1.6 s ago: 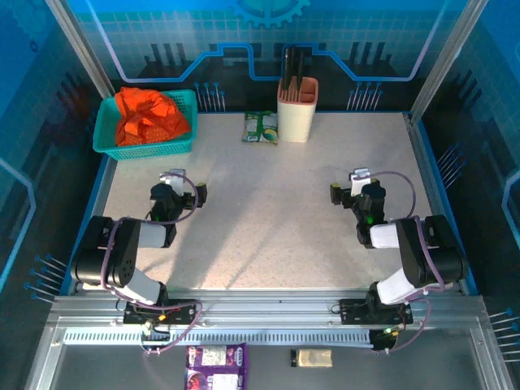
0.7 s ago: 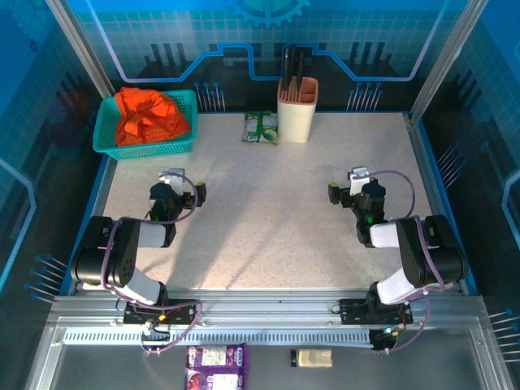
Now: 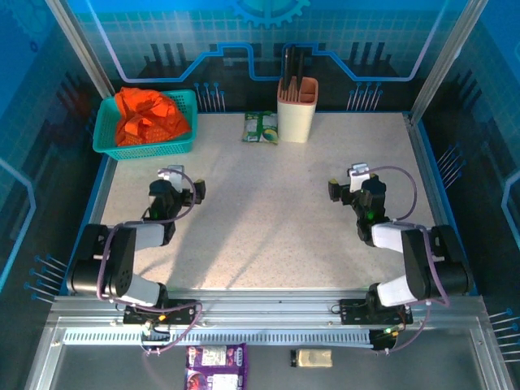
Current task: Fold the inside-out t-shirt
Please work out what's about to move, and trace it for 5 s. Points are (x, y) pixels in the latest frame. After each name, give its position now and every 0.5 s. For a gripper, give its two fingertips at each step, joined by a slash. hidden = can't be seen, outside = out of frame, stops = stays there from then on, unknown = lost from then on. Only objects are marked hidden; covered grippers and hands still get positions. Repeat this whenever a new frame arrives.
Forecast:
orange t-shirt: (149, 118) (149, 118) (149, 118) (149, 118) (149, 117) (151, 115) (154, 111) (221, 155) (262, 194) stops
robot's left gripper: (172, 180)/(199, 181) (154, 148)/(183, 142) (135, 136)/(161, 127) (132, 134)/(151, 126) (137, 135)/(137, 135) (127, 99)/(127, 99) (150, 68)/(150, 68) (278, 147)/(278, 147) (295, 189)/(306, 195) (215, 196)/(229, 193) (221, 203)/(235, 200)
robot's right gripper: (335, 180)/(363, 176) (325, 161)/(354, 154) (319, 171)/(347, 163) (318, 174)/(346, 166) (316, 178)/(344, 168) (317, 173)/(347, 163) (328, 170)/(360, 160) (340, 170)/(374, 166) (339, 182)/(367, 183) (328, 216)/(350, 218) (328, 228)/(349, 234)

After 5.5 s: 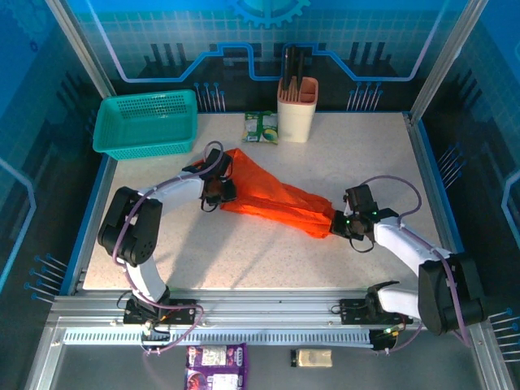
orange t-shirt: (261, 193) (279, 185) (275, 194) (272, 203) (265, 205) (265, 205) (265, 203) (268, 198) (270, 200) (271, 203) (278, 209)
robot's left gripper: (228, 198)/(231, 197) (214, 160)/(214, 160) (202, 137)/(202, 137) (221, 158)/(221, 157) (222, 154)/(222, 154) (220, 157)/(221, 157) (216, 158)/(217, 158) (203, 182)/(212, 179) (221, 222)/(226, 219) (260, 208)/(266, 206) (277, 194)/(289, 193)
robot's right gripper: (334, 227)/(334, 228) (356, 181)/(356, 181) (376, 136)/(377, 136) (345, 150)/(353, 151) (271, 205)/(281, 204) (226, 235)/(240, 230) (239, 222)/(239, 222) (250, 192)/(251, 192) (243, 187)/(244, 187) (216, 186)/(216, 186) (208, 183)/(208, 183)

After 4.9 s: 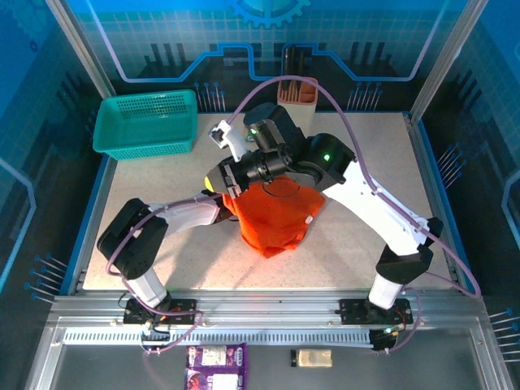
orange t-shirt: (275, 207) (289, 216) (299, 240) (292, 221) (278, 200) (267, 196) (279, 205) (277, 213) (274, 212) (272, 210) (270, 212)
robot's left gripper: (275, 196)/(286, 194) (304, 208)/(317, 217) (297, 231)/(304, 244) (271, 217)/(271, 217) (262, 187)/(262, 187) (263, 167)/(263, 167) (271, 171)/(272, 171) (268, 181)/(268, 181) (265, 173)/(265, 173) (265, 170)/(266, 170) (265, 175)/(265, 175)
robot's right gripper: (206, 184)/(206, 183) (222, 189)/(222, 188) (255, 186)/(256, 185) (328, 177)/(329, 177) (333, 194)/(334, 194) (316, 211)/(327, 212) (283, 184)/(291, 181) (311, 171)/(312, 171) (307, 183)/(319, 183) (275, 201)/(281, 201) (279, 179)/(287, 183)

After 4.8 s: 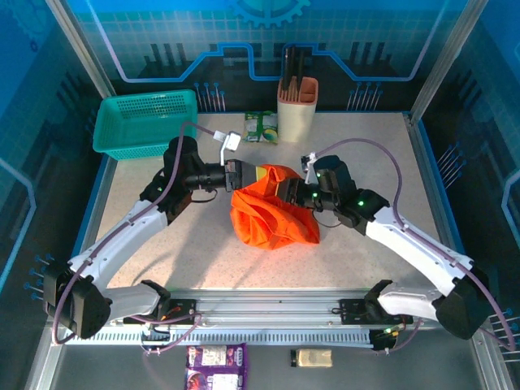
orange t-shirt: (271, 209) (267, 217) (260, 223) (254, 226) (254, 227) (259, 223) (266, 221) (268, 222) (268, 222) (269, 220) (267, 208)
robot's left gripper: (265, 171)/(266, 171) (262, 185)/(263, 185) (233, 222)/(236, 222) (213, 208)/(225, 206) (241, 215)/(253, 218) (248, 212)/(248, 212) (248, 191)/(249, 191) (244, 242)/(244, 242) (243, 246)/(243, 246) (240, 243)/(240, 243) (248, 214)/(248, 214)
robot's right gripper: (277, 189)/(284, 191) (275, 182)/(283, 187) (271, 212)/(280, 214) (266, 247)/(272, 246) (273, 220)/(281, 220) (260, 213)/(270, 216) (298, 179)/(304, 183) (290, 203)/(299, 206) (256, 207)/(274, 206) (268, 195)/(268, 195) (295, 114)/(296, 113)

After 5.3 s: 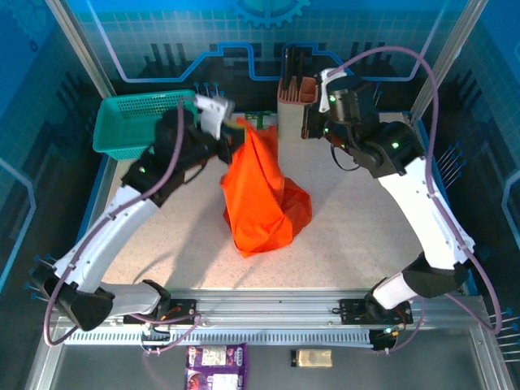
orange t-shirt: (262, 195) (252, 204) (253, 211) (253, 213) (260, 211) (293, 176) (268, 169) (314, 163) (292, 188) (274, 208) (277, 210)
robot's left gripper: (246, 130)/(246, 130) (274, 178)/(274, 178) (259, 252)/(259, 252) (260, 248)/(260, 248) (259, 243)/(259, 243) (269, 181)/(269, 182) (245, 129)/(245, 130) (240, 123)/(241, 124) (238, 107)/(238, 107) (290, 180)/(299, 183) (229, 204)/(241, 204)
robot's right gripper: (308, 110)/(309, 110) (320, 154)/(332, 155) (291, 186)/(307, 186) (291, 221)/(303, 224) (299, 196)/(299, 196) (340, 105)/(341, 105) (338, 100)/(338, 100) (343, 101)/(344, 101) (333, 108)/(333, 108) (359, 168)/(367, 172) (318, 219)/(331, 220)

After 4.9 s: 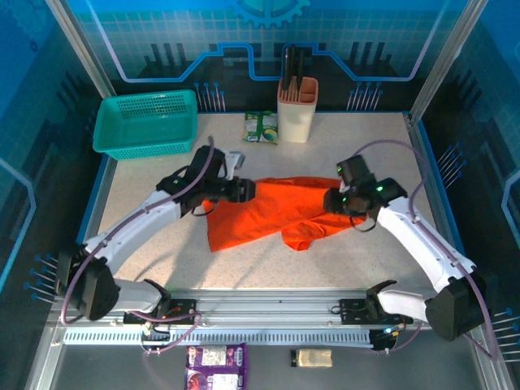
orange t-shirt: (276, 210) (278, 210) (278, 210) (278, 210) (287, 208) (296, 206) stops
robot's left gripper: (244, 189)/(255, 190) (212, 242)/(224, 239) (209, 245)/(222, 242) (211, 243)/(217, 242) (208, 212)/(208, 212) (194, 177)/(194, 177) (221, 155)/(221, 154) (218, 169)/(226, 165) (224, 201)/(231, 196) (228, 204)/(236, 198) (232, 198)/(237, 195)
robot's right gripper: (329, 203)/(341, 205) (297, 245)/(312, 243) (298, 247)/(302, 246) (301, 243)/(301, 243) (325, 211)/(326, 211) (376, 180)/(377, 180) (369, 188)/(370, 188) (368, 197)/(368, 198) (364, 200)/(364, 200) stops

